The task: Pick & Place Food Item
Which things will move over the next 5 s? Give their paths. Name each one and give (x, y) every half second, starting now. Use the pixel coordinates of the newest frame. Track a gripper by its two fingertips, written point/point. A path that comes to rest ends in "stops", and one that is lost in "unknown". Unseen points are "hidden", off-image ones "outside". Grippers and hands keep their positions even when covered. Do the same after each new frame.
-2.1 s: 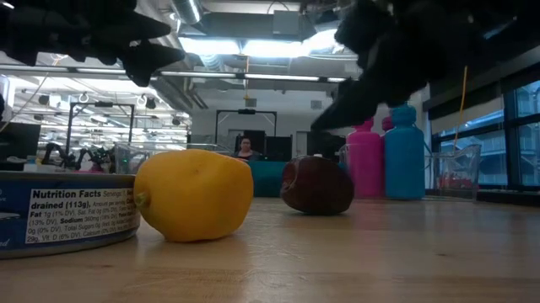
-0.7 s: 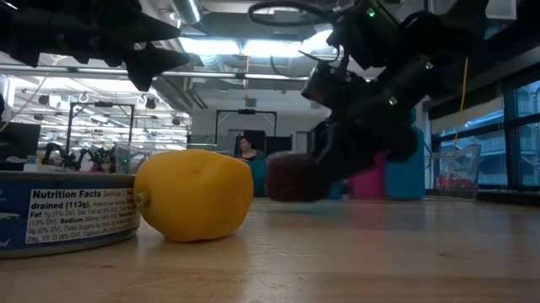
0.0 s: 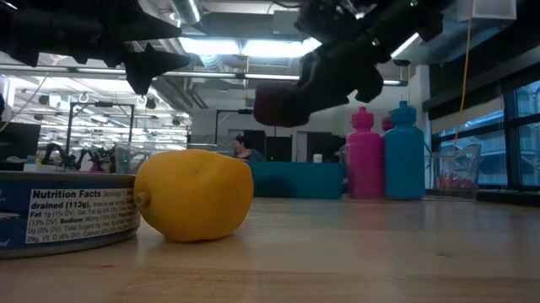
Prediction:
dark red plum: (281, 104) (258, 61) (262, 61) (264, 61) (266, 61) (268, 61) (259, 56) (247, 61) (259, 68) (284, 107) (305, 141)
robot's left gripper: (190, 62)/(183, 37) (200, 80)/(202, 54) (248, 70)/(251, 30) (289, 74)/(295, 25) (290, 68)/(294, 23) (290, 65)/(291, 34) (280, 61)/(279, 34) (264, 70)/(266, 55) (270, 75)/(275, 67) (294, 115)/(301, 109) (310, 144)/(316, 141)
robot's right gripper: (283, 117)/(280, 113) (259, 72)/(259, 69) (262, 73)/(261, 70) (270, 78)/(270, 74) (272, 76)/(272, 71) (272, 78)/(273, 70) (289, 66)/(291, 55) (322, 60)/(319, 57) (320, 102)/(322, 102) (330, 92)/(330, 99) (353, 117)/(350, 125)

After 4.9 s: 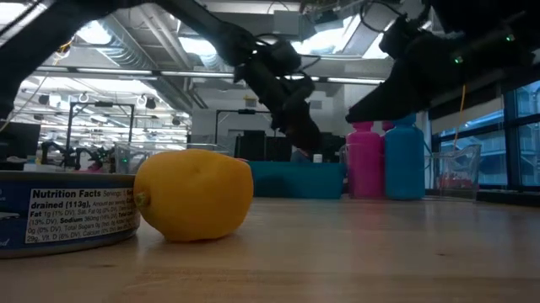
dark red plum: (305, 137) (305, 157) hidden hidden hidden hidden hidden hidden hidden hidden hidden
robot's left gripper: (309, 140)/(315, 137) (310, 161)/(315, 159) (312, 168)/(316, 167) (310, 168)/(313, 170) (310, 167)/(316, 169) (312, 140)/(319, 141) (290, 107)/(297, 100) (291, 47)/(295, 28) (251, 36)/(253, 12) (202, 58)/(194, 27) (188, 89)/(175, 62)
robot's right gripper: (350, 113)/(346, 120) (360, 121)/(355, 129) (361, 121)/(356, 130) (361, 122)/(356, 130) (362, 122)/(357, 130) (364, 126)/(358, 133) (362, 125)/(358, 133) (359, 121)/(357, 132) (358, 117)/(357, 131) (353, 107)/(352, 122) (346, 106)/(352, 118)

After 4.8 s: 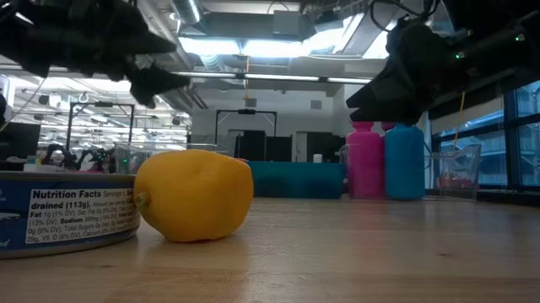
yellow lemon: (194, 195) (194, 195) (194, 195) (194, 195) (194, 195) (194, 195) (194, 195) (194, 195) (193, 192) (199, 192) (206, 194)
robot's left gripper: (190, 81)/(179, 50) (192, 74)/(182, 47) (194, 61)/(182, 32) (169, 56)/(136, 4) (149, 100)/(114, 57) (160, 115)/(119, 80) (177, 130)/(128, 85) (167, 142)/(121, 95) (159, 140)/(108, 86) stops
robot's right gripper: (348, 105)/(351, 119) (341, 117)/(349, 127) (318, 118)/(322, 126) (304, 91)/(305, 106) (298, 76)/(300, 100) (291, 66)/(292, 91) (269, 75)/(262, 103) (232, 95)/(221, 120) (193, 135)/(194, 148) (220, 157)/(206, 166) (233, 204)/(216, 190)

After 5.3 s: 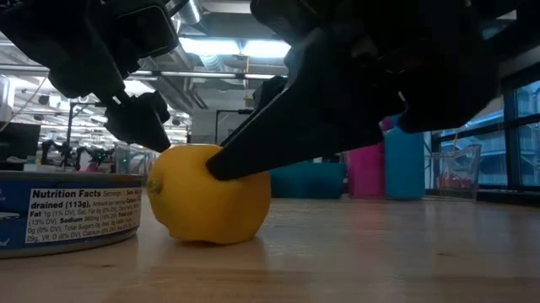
yellow lemon: (209, 194) (226, 192) (254, 157) (282, 84) (290, 55) (287, 57) (287, 54) (286, 53) (286, 53) (286, 52) (277, 66)
robot's left gripper: (156, 142)/(108, 85) (156, 141)/(105, 85) (158, 140)/(107, 85) (213, 109)/(187, 54) (270, 58)/(265, 3) (284, 57)/(283, 6) (281, 73)/(284, 29) (283, 67)/(285, 25) (283, 61)/(284, 37) (283, 59)/(284, 39) (278, 72)/(278, 57)
robot's right gripper: (231, 211)/(223, 200) (233, 203)/(234, 195) (267, 162)/(266, 157) (289, 57)/(289, 60) (289, 46)/(291, 43) (284, 55)/(286, 48) (285, 49)/(287, 42) (282, 46)/(284, 39) (281, 46)/(283, 39) (278, 44)/(282, 37) outside

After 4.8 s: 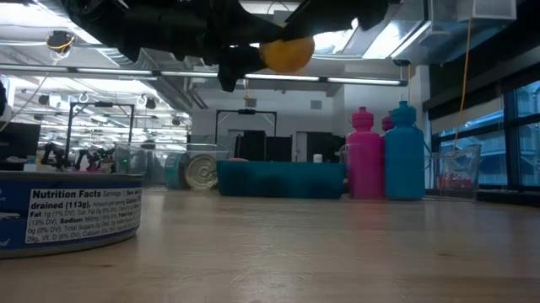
yellow lemon: (287, 50) (263, 78) (242, 57) (244, 52) (259, 55) (278, 59) (285, 61) (286, 61) (287, 61) (289, 61) (306, 75)
robot's left gripper: (284, 56)/(284, 37) (262, 76)/(261, 68) (241, 57)/(239, 56) (242, 47)/(240, 52) (254, 53)/(252, 61) (278, 55)/(277, 65) (284, 50)/(282, 60) (284, 50)/(282, 61) (285, 46)/(284, 59) outside/(263, 9) (236, 28)/(234, 24)
robot's right gripper: (282, 39)/(287, 29) outside/(323, 10) (299, 37)/(303, 61) (304, 21)/(298, 62) (289, 26)/(282, 67) (286, 41)/(281, 80) (286, 47)/(282, 80) (285, 53)/(283, 74) (285, 52)/(283, 72) (288, 53)/(286, 71) (313, 82)/(316, 92)

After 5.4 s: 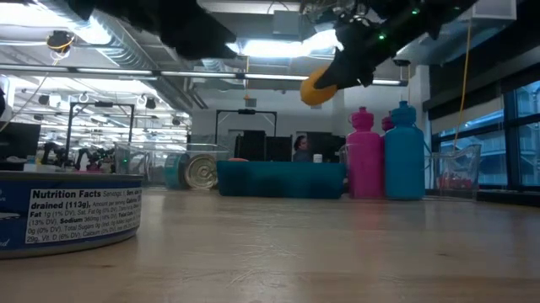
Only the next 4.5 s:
yellow lemon: (319, 87) (309, 122) (309, 145) hidden hidden hidden hidden hidden hidden hidden
robot's left gripper: (237, 54)/(236, 40) (236, 60)/(235, 46) (236, 60)/(235, 46) (236, 61)/(235, 46) (235, 62)/(234, 48) (235, 63)/(233, 50) (235, 64)/(233, 50) (229, 74)/(229, 67) (219, 53)/(220, 44) (215, 48)/(219, 41)
robot's right gripper: (316, 88)/(320, 92) (306, 122)/(310, 123) (308, 147)/(311, 147) (313, 170)/(316, 169) (312, 181)/(315, 179) (311, 182)/(315, 180) (313, 176)/(318, 173) (275, 111)/(284, 115) (298, 37)/(304, 51) (335, 55)/(333, 80)

